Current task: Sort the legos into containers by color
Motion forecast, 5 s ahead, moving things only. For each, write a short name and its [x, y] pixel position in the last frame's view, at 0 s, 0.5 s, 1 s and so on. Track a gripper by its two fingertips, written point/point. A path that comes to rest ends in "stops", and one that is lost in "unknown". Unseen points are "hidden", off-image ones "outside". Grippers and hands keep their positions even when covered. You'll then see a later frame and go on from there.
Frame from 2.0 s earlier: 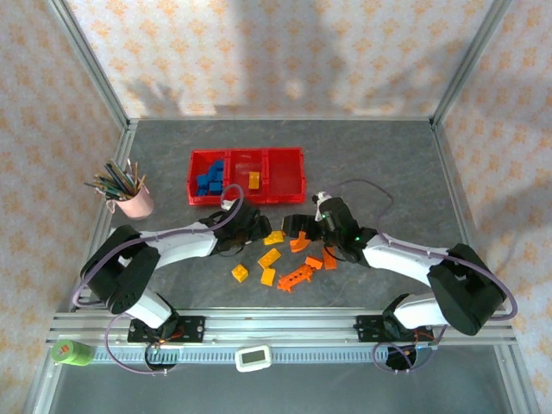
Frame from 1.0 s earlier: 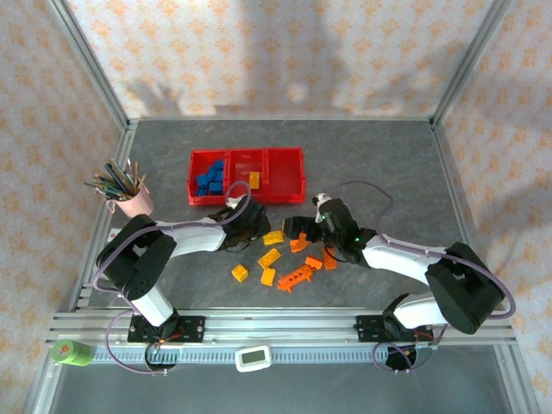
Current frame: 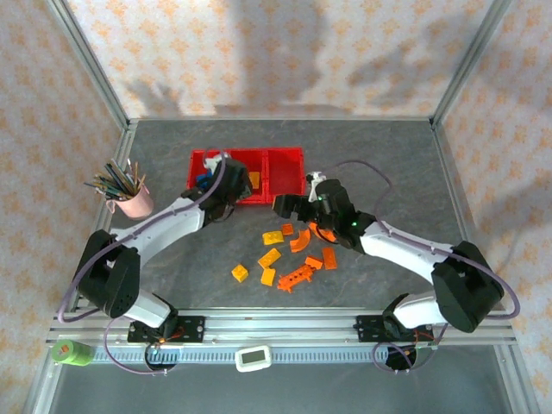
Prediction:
robot's left gripper: [235, 186]/[244, 182] [240, 163]/[250, 160] [235, 165]/[251, 162] [226, 205]/[246, 202] [222, 249]/[244, 245] [229, 273]/[251, 267] [233, 270]/[253, 265] [237, 267]/[255, 264] [241, 268]/[250, 267] [237, 252]/[246, 251] [212, 193]/[221, 191]
robot's right gripper: [277, 201]/[301, 202] [279, 199]/[303, 202] [281, 197]/[305, 200] [285, 213]/[310, 213] [272, 243]/[296, 236] [273, 243]/[297, 237] [274, 241]/[298, 235] [276, 239]/[301, 233] [277, 239]/[302, 233] [275, 233]/[300, 227] [277, 213]/[302, 212]

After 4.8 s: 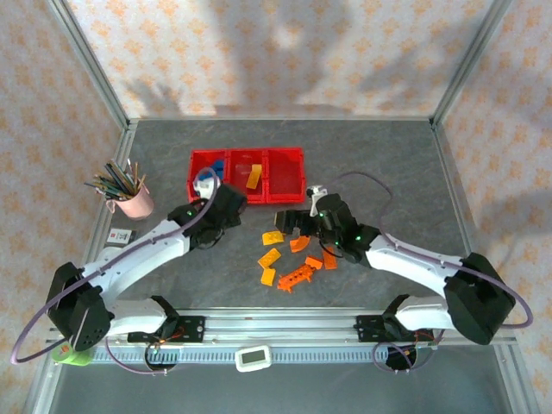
robot's left gripper: [218, 212]/[227, 210] [215, 175]/[224, 173] [234, 155]/[242, 154] [237, 156]/[254, 154] [250, 195]/[271, 196] [260, 220]/[284, 226] [263, 222]/[285, 233] [263, 227]/[283, 240] [264, 229]/[282, 240] [261, 232]/[279, 242] [264, 231]/[276, 237]
robot's right gripper: [279, 216]/[303, 214] [278, 207]/[303, 208] [281, 205]/[306, 206] [285, 201]/[310, 203] [295, 218]/[320, 221] [305, 221]/[330, 227] [309, 222]/[333, 229] stops

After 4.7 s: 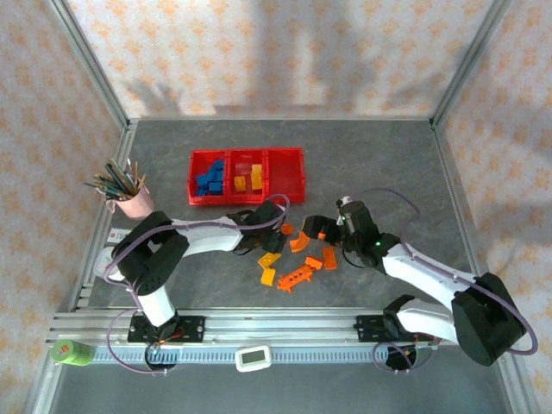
robot's left gripper: [261, 231]/[279, 239] [265, 231]/[274, 235] [255, 219]/[263, 221] [243, 166]/[251, 166] [237, 160]/[253, 158] [242, 198]/[261, 199] [257, 236]/[278, 242] [262, 245]/[283, 253] [262, 246]/[280, 255] [265, 248]/[276, 253] [260, 246]/[270, 250]
robot's right gripper: [307, 225]/[331, 232] [307, 225]/[331, 232] [301, 219]/[325, 225] [291, 206]/[314, 211] [291, 206]/[314, 210] [294, 213]/[318, 217] [304, 234]/[328, 238] stops

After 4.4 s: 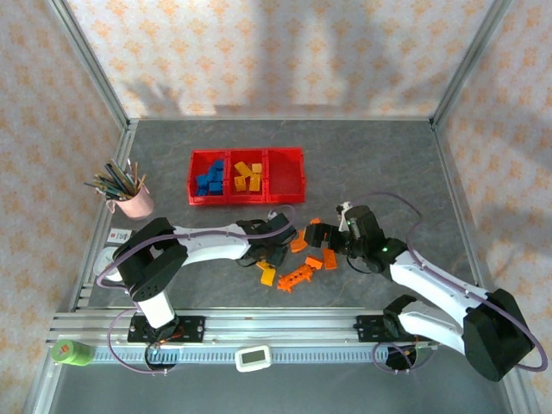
yellow rectangular brick: [267, 260] hidden hidden hidden hidden [250, 170] [250, 170] [250, 170] [250, 170] hidden hidden
robot's left gripper: [264, 247]/[278, 254] [262, 247]/[272, 252] [246, 219]/[256, 222] [238, 159]/[248, 158] [235, 159]/[251, 157] [234, 208]/[256, 208] [256, 262]/[282, 265] [258, 271]/[279, 276] [263, 270]/[274, 273] [254, 244]/[264, 244] [241, 187]/[249, 186]
robot's right gripper: [307, 233]/[330, 238] [307, 234]/[331, 238] [301, 225]/[324, 229] [290, 208]/[312, 212] [290, 208]/[312, 211] [293, 222]/[316, 222] [301, 241]/[324, 242] [302, 243]/[325, 244] [302, 243]/[325, 244] [297, 232]/[320, 234] [289, 210]/[311, 214]

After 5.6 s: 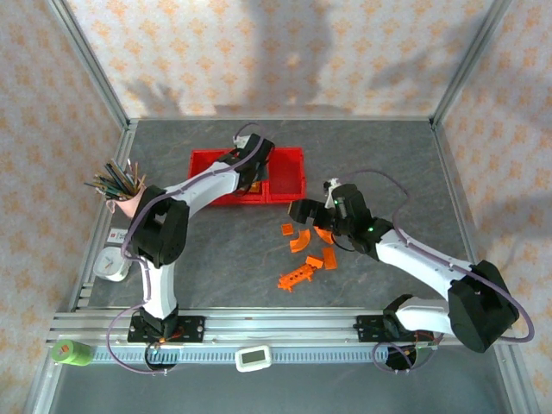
orange curved brick: [323, 232] [323, 232] [323, 232] hidden hidden hidden [310, 205] [287, 178] [280, 177] [284, 183] [284, 183]
robot's left gripper: [242, 170]/[257, 168] [235, 185]/[256, 181] [248, 214]/[273, 211] [250, 222]/[276, 216] [250, 222]/[276, 216] [250, 221]/[276, 215] [246, 210]/[272, 204] [221, 196]/[248, 187] [216, 194]/[242, 184] [216, 192]/[242, 182] [230, 215]/[255, 207]
robot's right gripper: [292, 208]/[316, 213] [303, 209]/[330, 213] [311, 224]/[337, 226] [310, 234]/[328, 234] [319, 236]/[328, 236] [323, 236]/[327, 236] [309, 210]/[313, 210] [283, 183]/[286, 183] [277, 170]/[283, 170] [283, 168]/[292, 168] [292, 212]/[308, 210]

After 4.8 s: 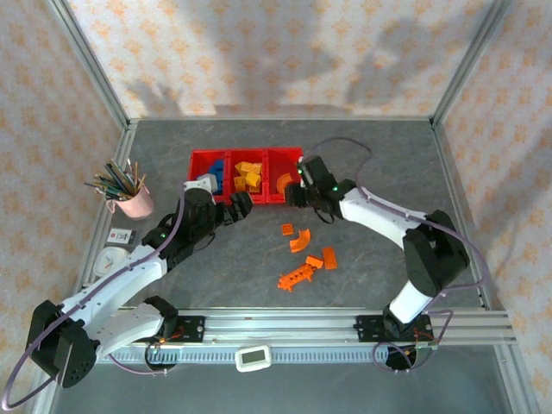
orange curved brick: [301, 241] [301, 241] [301, 241] [301, 241] [299, 240] [292, 210] [284, 180] [282, 171] stops
robot's left gripper: [222, 205]/[247, 197] [235, 223]/[259, 216] [238, 226]/[263, 218] [239, 226]/[264, 219] [239, 226]/[264, 218] [232, 212]/[258, 204] [224, 202]/[250, 192] [223, 201]/[249, 191] [231, 211]/[256, 203] [233, 224]/[257, 214] [229, 220]/[253, 210]
robot's right gripper: [290, 194]/[303, 193] [299, 226]/[317, 224] [299, 231]/[317, 232] [300, 232]/[312, 232] [299, 228]/[308, 229] [292, 189]/[301, 189] [282, 164]/[291, 163] [284, 166]/[299, 165] [292, 194]/[310, 193] [285, 223]/[305, 219] [279, 228]/[295, 224]

